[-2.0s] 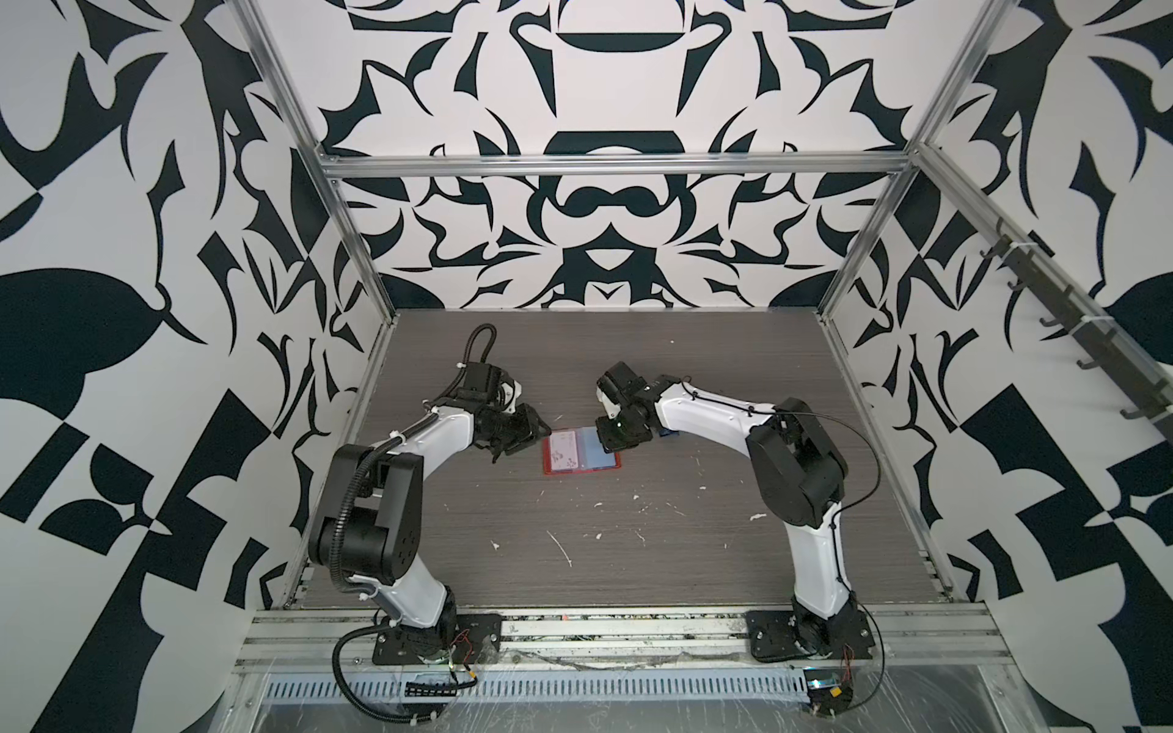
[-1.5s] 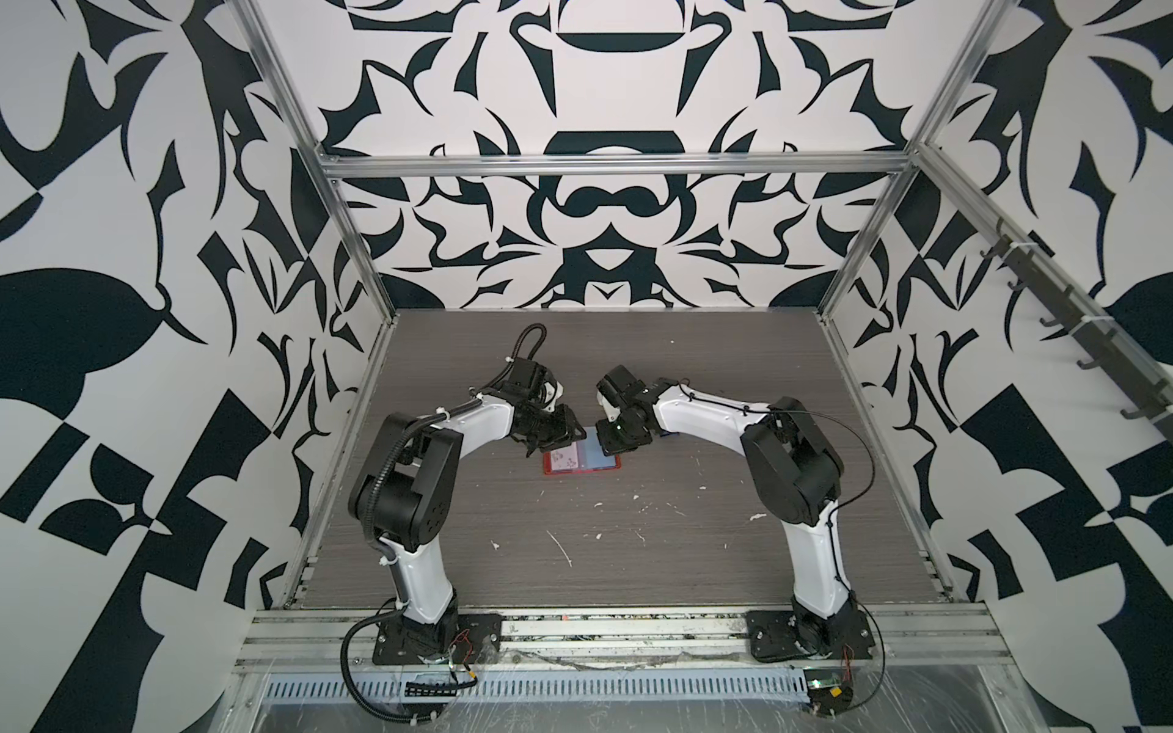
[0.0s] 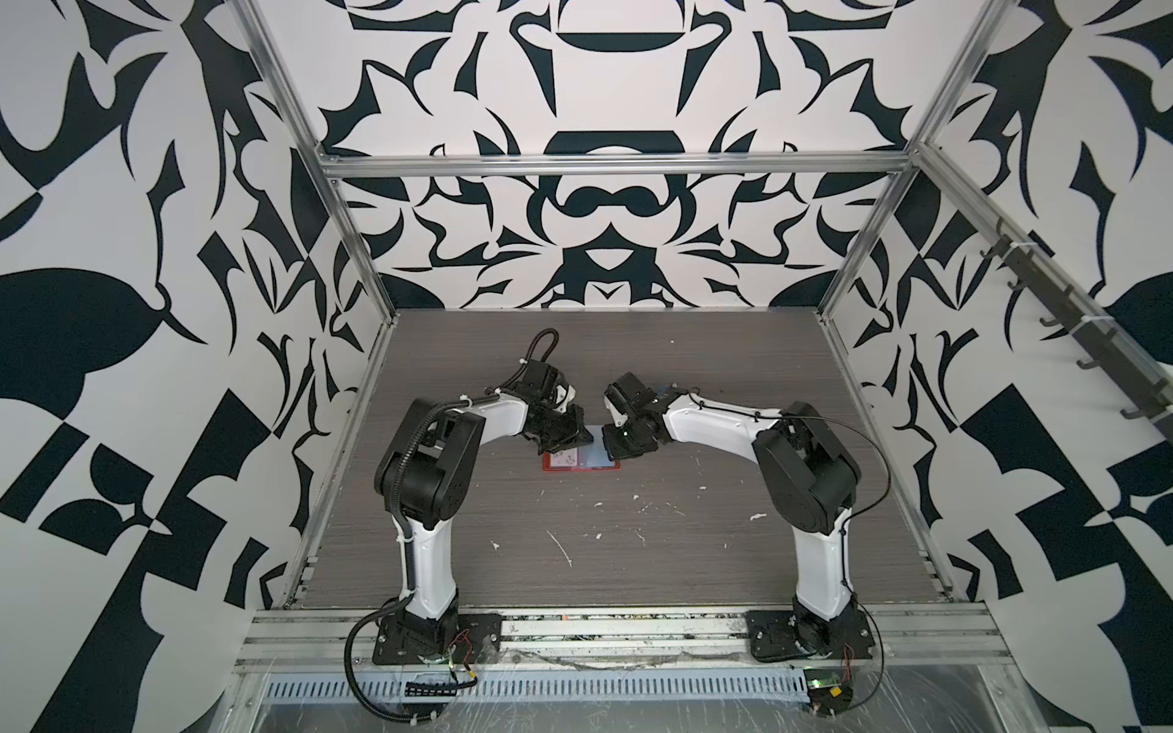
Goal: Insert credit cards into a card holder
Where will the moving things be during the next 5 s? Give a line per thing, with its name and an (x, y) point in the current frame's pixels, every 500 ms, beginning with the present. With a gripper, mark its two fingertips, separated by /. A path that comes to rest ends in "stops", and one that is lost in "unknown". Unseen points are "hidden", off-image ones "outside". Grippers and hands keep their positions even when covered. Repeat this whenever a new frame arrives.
robot's left gripper: (592, 441)/(593, 441) (591, 439)/(591, 439) (591, 439)/(591, 439) (573, 435)/(586, 430) (556, 429)/(567, 426) (558, 447)/(568, 444) (578, 429)/(591, 425) (627, 405)/(643, 401) (645, 409)/(659, 404) (651, 415)/(662, 410) (655, 415)/(663, 411)
robot's right gripper: (613, 451)/(615, 450) (613, 449)/(616, 449) (608, 450)/(612, 450) (587, 443)/(595, 443) (572, 455)/(581, 454) (582, 446)/(591, 445) (629, 414)/(639, 412) (670, 407)/(685, 406) stops

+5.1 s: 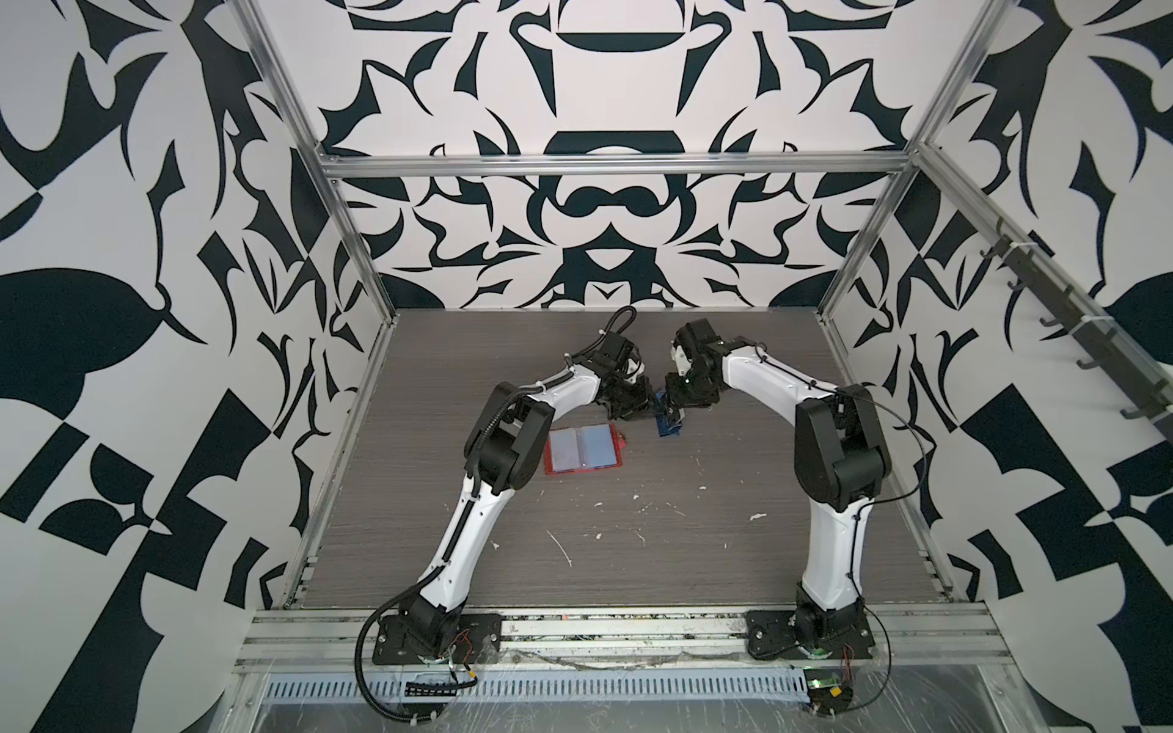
black credit card: (671, 410) (671, 410) (671, 410) (672, 410) (675, 408) (678, 406) (681, 402) (687, 395) (667, 406) (638, 424) (609, 440)
robot's left gripper: (655, 415)/(663, 411) (657, 415)/(664, 412) (657, 416)/(664, 412) (657, 416)/(664, 412) (657, 416)/(664, 412) (657, 416)/(664, 412) (657, 415)/(664, 412) (657, 416)/(664, 412) (649, 413)/(664, 408) (563, 418)/(578, 411) (533, 456)/(548, 446)
robot's right gripper: (669, 403)/(684, 403) (670, 409)/(684, 409) (670, 410)/(684, 409) (672, 409)/(684, 408) (677, 402)/(689, 402) (677, 402)/(687, 402) (681, 400)/(689, 400) (687, 394)/(687, 394) (689, 400)/(689, 400) (650, 415)/(650, 415) (608, 439)/(608, 439)

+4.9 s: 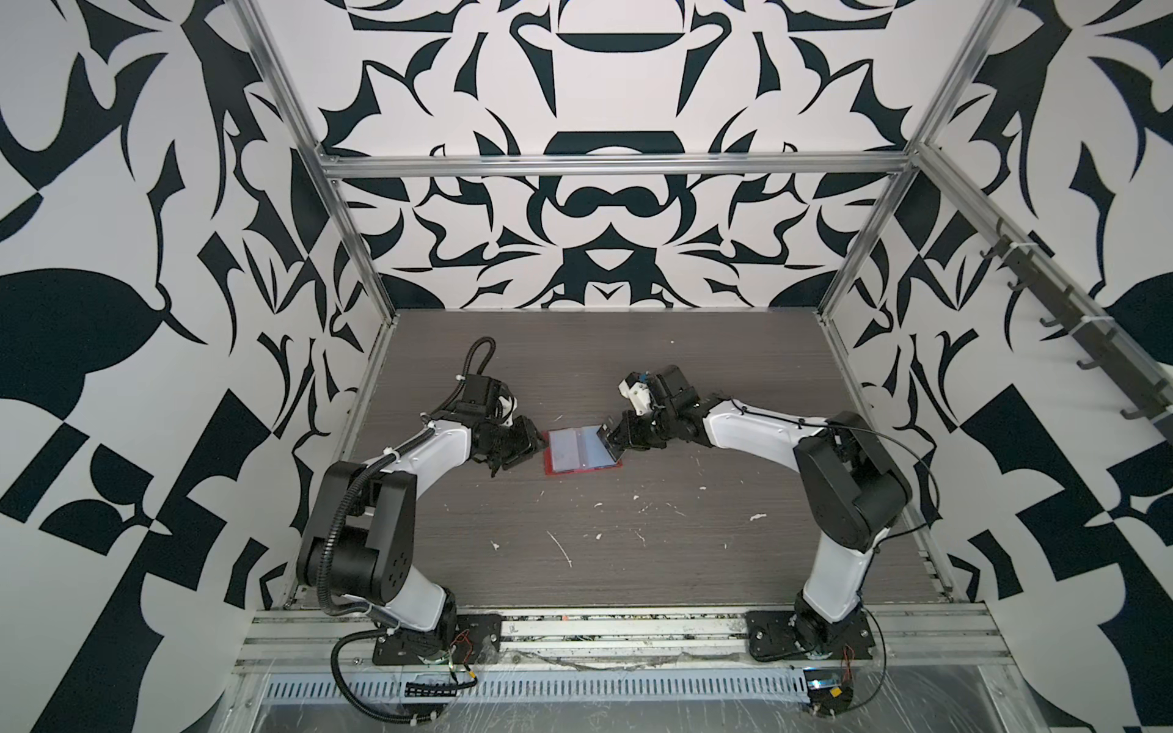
black credit card: (610, 440) (601, 442) (599, 443) (596, 441) (594, 442) (593, 443) (589, 442) stops
robot's right gripper: (612, 439)/(612, 439) (601, 441)/(601, 441) (599, 445)/(599, 445) (592, 440)/(592, 440) (592, 442)/(592, 442) (592, 445)/(592, 445) (588, 443)/(588, 443) (584, 443)/(584, 443) (581, 446)/(581, 446) stops

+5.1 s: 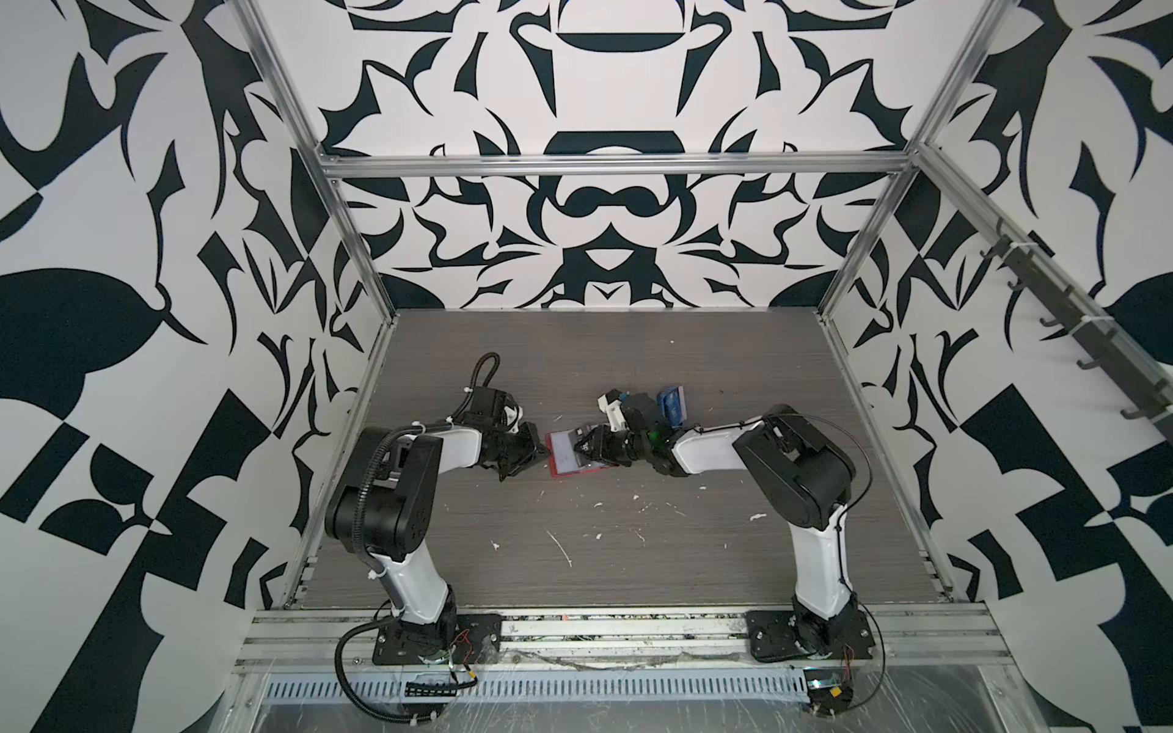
robot's right gripper: (575, 449)/(582, 451) (569, 449)/(584, 451) (568, 451)/(588, 451) (572, 452)/(593, 452) (578, 453)/(600, 452) (576, 455)/(597, 452) (567, 458)/(588, 456) (560, 460)/(580, 458) (559, 461)/(579, 459) (565, 461)/(588, 456) (589, 445)/(609, 443)

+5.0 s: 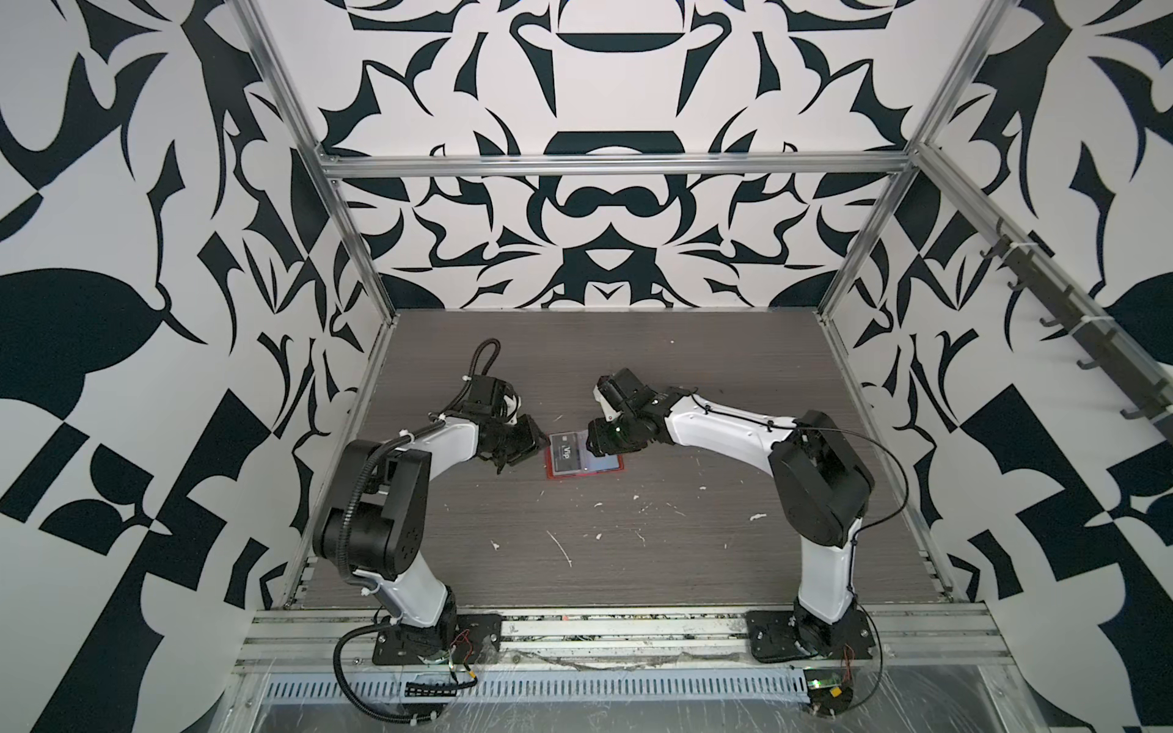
robot's left gripper: (537, 450)/(549, 443) (572, 441)/(587, 435) (584, 447)/(597, 441) (591, 447)/(599, 443) (595, 445)/(595, 445) (591, 441)/(591, 440) (590, 442)/(591, 442) (571, 437)/(583, 433) (563, 433)/(569, 431) (558, 450)/(565, 447) (574, 428)/(586, 425)
robot's right gripper: (589, 445)/(609, 443) (606, 447)/(622, 446) (609, 452)/(621, 451) (609, 452)/(621, 452) (609, 452)/(622, 451) (616, 450)/(624, 450) (606, 452)/(615, 452) (587, 453)/(598, 453) (577, 454)/(587, 454) (578, 453)/(590, 452) (624, 413)/(638, 413)

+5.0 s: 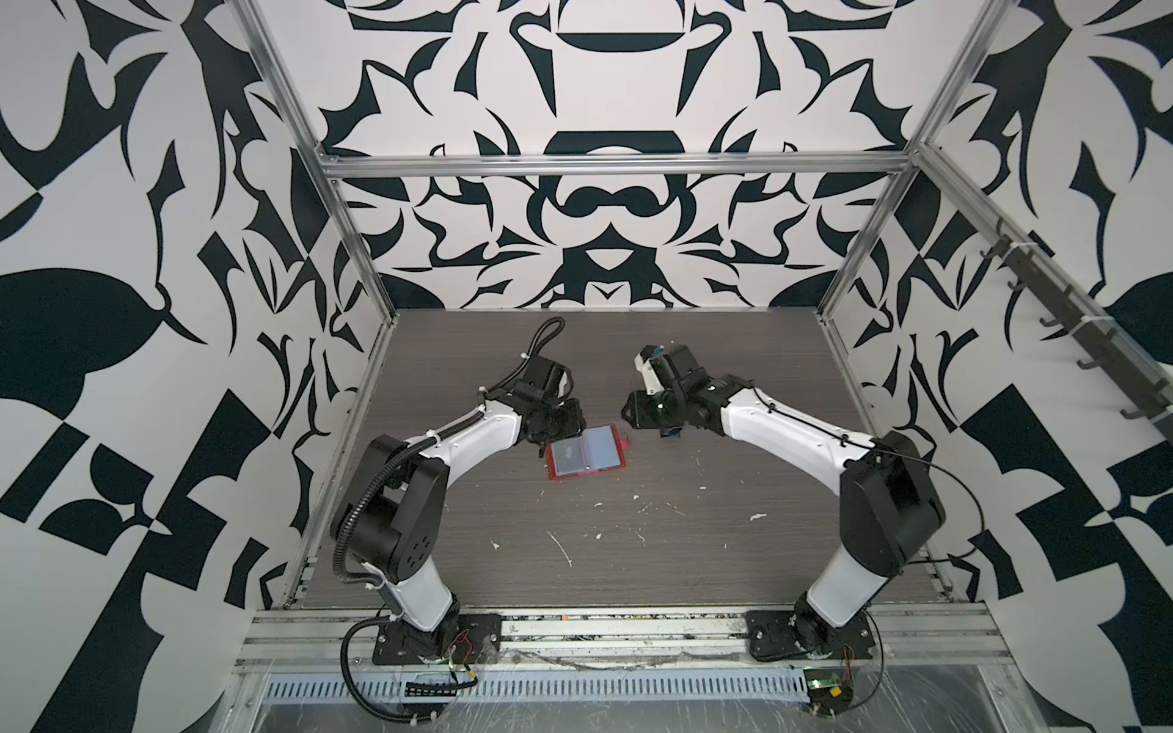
robot's left gripper: (574, 428)/(586, 425) (621, 405)/(633, 403) (646, 403)/(657, 399) (653, 413)/(663, 408) stops
robot's right gripper: (624, 413)/(638, 413) (683, 404)/(702, 406) (677, 408)/(696, 410) (672, 406)/(690, 408) (672, 408)/(687, 410) (674, 408)/(688, 410) (676, 408)/(689, 409) (677, 407)/(690, 408) stops

